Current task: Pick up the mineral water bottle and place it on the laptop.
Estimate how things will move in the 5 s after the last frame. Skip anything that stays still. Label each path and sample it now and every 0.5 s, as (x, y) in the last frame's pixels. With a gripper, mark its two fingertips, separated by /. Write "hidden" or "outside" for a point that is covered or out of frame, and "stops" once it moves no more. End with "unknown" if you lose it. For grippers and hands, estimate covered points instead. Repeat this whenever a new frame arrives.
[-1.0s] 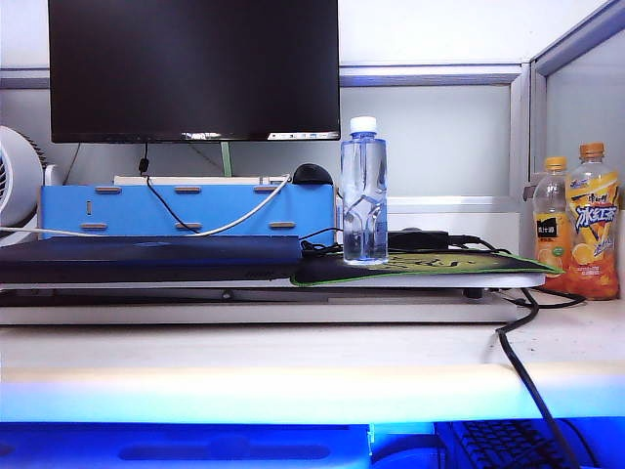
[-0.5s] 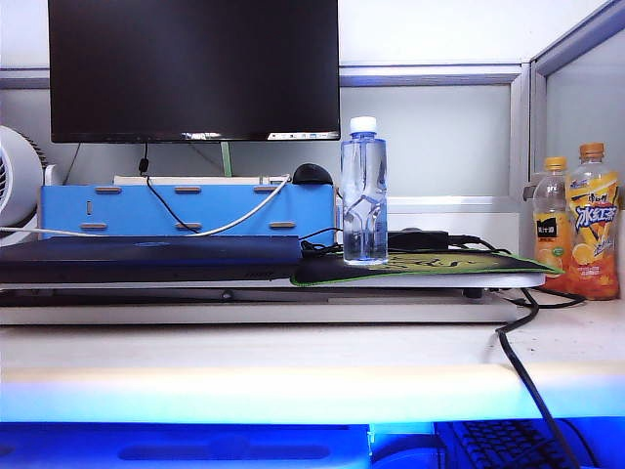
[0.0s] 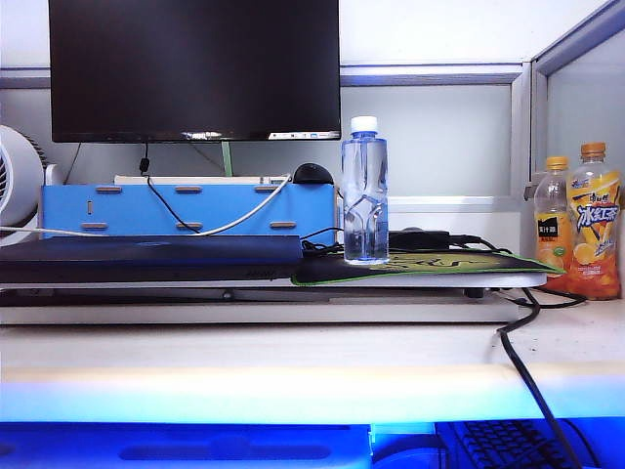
clear mineral water bottle: (364, 191) (364, 191) (364, 191) (364, 191) (364, 191) (364, 191) (364, 191) (365, 191) (370, 181) (272, 125) (223, 127)
robot's right gripper: outside outside outside (440, 81)/(494, 101) (382, 161)/(437, 156) (346, 183)/(396, 177) (324, 194)/(371, 187) (332, 202)/(377, 192) (346, 190)/(366, 184) (224, 61)/(247, 62) (194, 142)/(217, 142)

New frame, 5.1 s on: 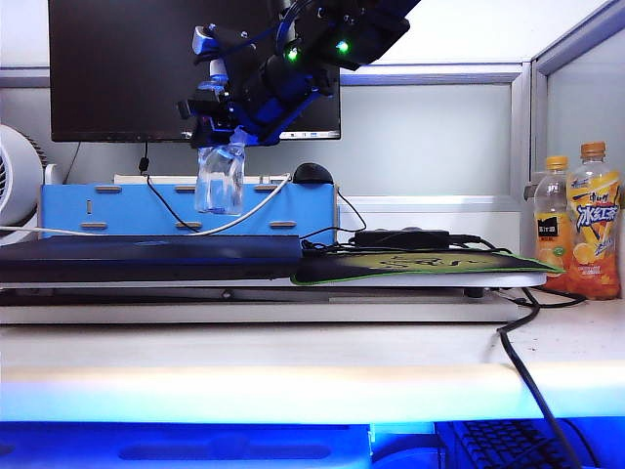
clear mineral water bottle: (221, 138) (218, 169) stops
robot's right gripper: (194, 144)/(217, 144) (177, 175)/(222, 174) (176, 110)/(230, 112) outside outside outside outside outside outside outside unknown

